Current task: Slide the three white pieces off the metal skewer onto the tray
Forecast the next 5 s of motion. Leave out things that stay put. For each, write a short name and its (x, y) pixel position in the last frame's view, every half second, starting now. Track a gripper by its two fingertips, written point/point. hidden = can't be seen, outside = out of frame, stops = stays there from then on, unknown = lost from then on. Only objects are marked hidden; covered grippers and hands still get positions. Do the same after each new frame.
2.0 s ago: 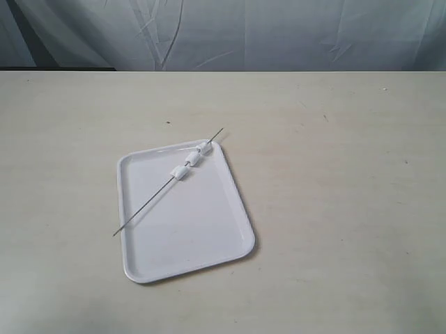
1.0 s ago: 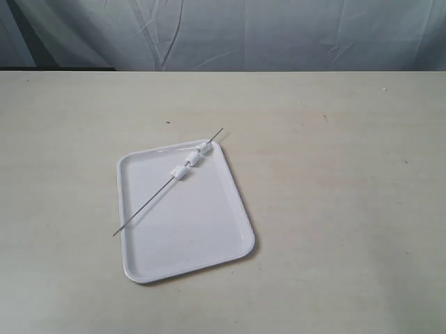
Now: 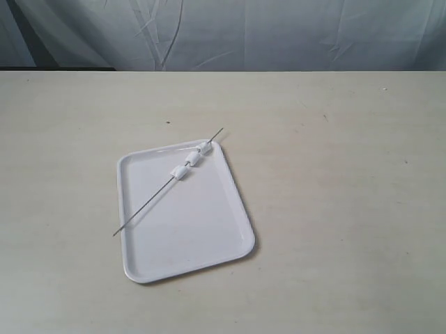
metal skewer: (168, 182) (168, 182) (168, 182) (168, 182) (168, 182) (168, 182) (168, 182) (168, 182) (168, 182) (167, 183) (159, 195)
white marshmallow piece: (204, 148) (204, 148) (204, 148) (204, 148) (204, 148) (204, 148) (204, 148) (204, 148) (204, 148) (205, 149) (202, 160)
white marshmallow piece: (193, 159) (193, 159) (193, 159) (193, 159) (193, 159) (193, 159) (193, 159) (193, 159) (193, 159) (193, 160) (191, 170)
white marshmallow piece: (180, 172) (180, 172) (180, 172) (180, 172) (180, 172) (180, 172) (180, 172) (180, 172) (179, 172) (179, 174) (174, 184)
robot's left gripper: outside outside (120, 69)/(120, 69) (156, 154)/(157, 154) (66, 108)/(66, 108) (112, 213)/(112, 213) (140, 201)/(145, 203) (148, 199)/(157, 207) (145, 201)/(155, 209) (151, 202)/(153, 203) (144, 209)/(145, 210)
robot's right gripper: outside outside (361, 97)/(361, 97) (341, 156)/(341, 156) (340, 162)/(340, 162) (331, 162)/(331, 162) (326, 161)/(326, 161) (326, 165)/(326, 165) (325, 165)/(325, 165) (325, 159)/(325, 159) (321, 180)/(322, 180)

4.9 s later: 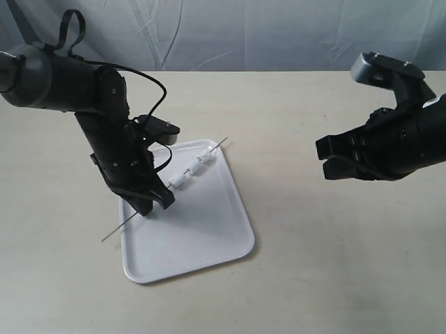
metal skewer: (164, 189) (137, 216) (137, 240) (146, 237) (155, 234) (157, 230) (152, 228) (144, 227) (133, 242) (123, 255) (115, 225)
white marshmallow piece: (206, 157) (185, 171) (180, 177) (187, 172) (193, 168) (192, 159) (186, 154) (175, 141) (179, 119) (194, 120) (204, 196)
white marshmallow piece: (195, 166) (172, 184) (168, 195) (176, 190) (183, 184) (183, 176) (177, 172) (162, 179) (147, 201) (138, 218) (134, 190)
white marshmallow piece: (179, 180) (154, 201) (151, 221) (160, 216) (168, 212) (169, 205) (165, 201) (151, 208) (137, 229) (127, 243) (122, 213)
robot's left gripper: (148, 211)/(149, 211) (121, 242)/(122, 243) (122, 276)/(124, 277) (138, 270)/(139, 271) (149, 268)/(150, 268) (150, 268)/(151, 268) (148, 263)/(149, 264) (133, 284)/(135, 284) (121, 316)/(123, 317) (110, 314)/(111, 315) (98, 283)/(100, 284)
robot's right gripper: (326, 173)/(327, 173) (283, 193)/(314, 203) (200, 179)/(225, 193) (186, 160)/(208, 174) (181, 161)/(203, 176) (177, 151)/(189, 159) (177, 153)/(183, 157) (167, 132)/(172, 135) (167, 82)/(172, 86) (191, 122)/(197, 124) (197, 193)/(202, 194)

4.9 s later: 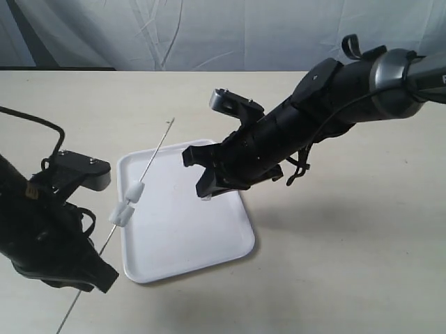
metal skewer: (115, 226) (114, 222) (138, 206) (146, 201) (140, 212) (120, 243) (111, 249) (113, 232) (125, 230) (142, 215) (153, 208)
white marshmallow piece: (206, 194) (197, 203) (195, 205) (195, 205) (195, 205) (195, 205) (195, 205) (195, 205) (203, 202) stops
white marshmallow piece: (135, 191) (133, 185) (149, 166) (154, 160) (155, 147) hidden hidden (190, 196) (141, 232) hidden hidden
white marshmallow piece: (122, 214) (123, 206) (143, 187) (150, 183) (143, 198) (123, 232) (114, 238) (117, 221) (130, 215) (146, 199) (156, 192)
robot's left gripper: (95, 282)/(96, 283) (107, 275)/(108, 276) (137, 254)/(138, 255) (148, 255)/(149, 255) (144, 258)/(145, 259) (112, 306)/(113, 307) (97, 325)/(98, 325) (105, 292)/(106, 293) (117, 287)/(118, 287) (144, 264)/(146, 265) (156, 257)/(157, 257)
robot's right gripper: (199, 190)/(205, 191) (185, 188)/(204, 192) (144, 171)/(162, 178) (137, 159)/(155, 168) (142, 153)/(152, 159) (148, 118)/(159, 123) (163, 126)/(175, 129) (185, 190)/(196, 193) (170, 202)/(187, 205) (146, 194)/(162, 199) (146, 190)/(158, 195)

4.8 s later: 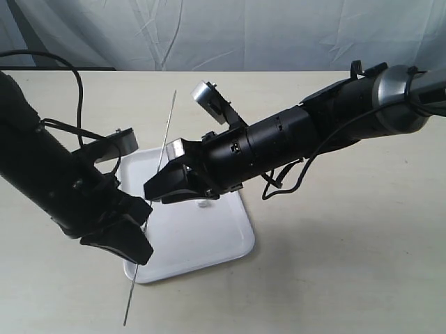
metal skewer: (150, 208) (157, 207) (143, 221) (134, 221) (146, 217) (151, 215) (137, 237) (119, 264) (126, 248) (138, 224) (150, 225)
white marshmallow piece: (153, 193) (161, 191) (162, 164) (156, 157) (165, 149) hidden hidden hidden hidden (180, 221) (180, 221)
robot's left gripper: (149, 261)/(150, 261) (156, 257)/(157, 257) (134, 277)/(135, 277) (119, 285)/(121, 285) (147, 264)/(149, 264) (150, 266)/(151, 266) (141, 267)/(142, 267) outside (92, 299)/(93, 299) (129, 263)/(130, 263) (147, 244)/(149, 244)
robot's right gripper: (144, 190)/(160, 196) (146, 187)/(156, 191) (154, 156)/(165, 160) (159, 135)/(172, 141) (157, 146)/(176, 152) (160, 148)/(171, 152) (160, 146)/(166, 148) (190, 88)/(197, 91) (192, 173)/(198, 174) (187, 199)/(204, 201) (185, 155)/(204, 155)

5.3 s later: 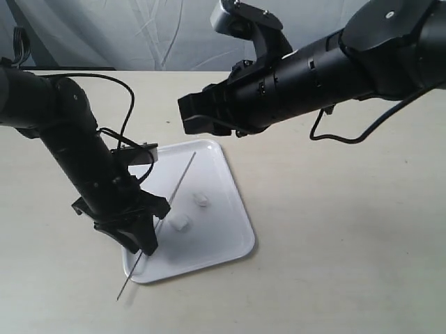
robot's left gripper: (142, 251)/(157, 253) (139, 242)/(154, 246) (41, 150)/(59, 168) outside outside/(9, 199) (13, 223)/(32, 230) outside outside outside stops
robot's right gripper: (184, 126)/(204, 125) (202, 127)/(222, 118) (294, 117)/(314, 97) (368, 256)/(383, 229) (360, 270)/(376, 250) (360, 270)/(376, 250) (416, 215)/(440, 204) outside outside outside outside

